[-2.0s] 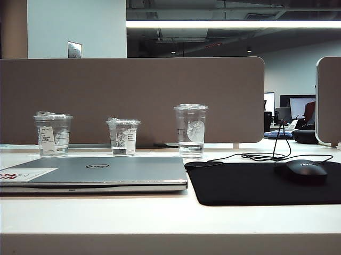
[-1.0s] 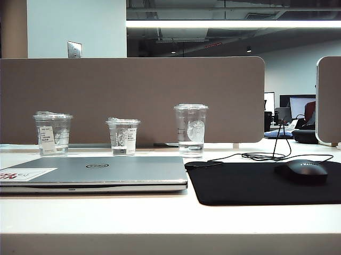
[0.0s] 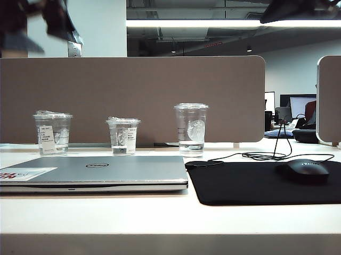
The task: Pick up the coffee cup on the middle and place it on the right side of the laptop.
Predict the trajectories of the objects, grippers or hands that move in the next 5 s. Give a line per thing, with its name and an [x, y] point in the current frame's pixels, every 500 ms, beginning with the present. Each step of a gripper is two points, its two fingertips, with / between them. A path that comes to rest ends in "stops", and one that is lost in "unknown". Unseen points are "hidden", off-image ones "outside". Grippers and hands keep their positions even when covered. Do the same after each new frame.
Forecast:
small clear lidded plastic cup with label: [123, 137] [123, 137] [123, 137] [123, 137] [123, 137] [124, 134] [128, 124] [135, 76] [181, 38] [219, 108] [237, 142]
robot's left gripper: [44, 49]/[80, 42] [80, 104]/[111, 101] [98, 125]/[126, 124] [109, 135]/[135, 134] [112, 139]/[137, 138] [120, 138]/[131, 137] [123, 128]/[135, 127] [132, 78]/[143, 74] [174, 41]/[187, 27] [216, 107]/[235, 100] [232, 139]/[256, 136]
robot's right gripper: [269, 25]/[269, 25] [256, 42]/[256, 42] [253, 51]/[253, 51] [253, 52]/[253, 52] [255, 59]/[255, 59] [255, 60]/[255, 60] [256, 62]/[256, 62] [254, 51]/[254, 51] [260, 18]/[260, 18] [291, 1]/[291, 1] [292, 6]/[292, 6]

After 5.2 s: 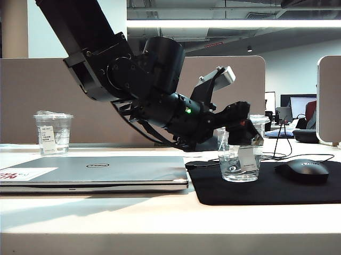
robot's left gripper: [228, 145]/[264, 140] [216, 141]/[253, 132] [165, 86]/[201, 79] outside outside outside outside outside outside outside outside
robot's right gripper: [293, 7]/[293, 7] outside outside outside outside outside outside outside outside outside outside

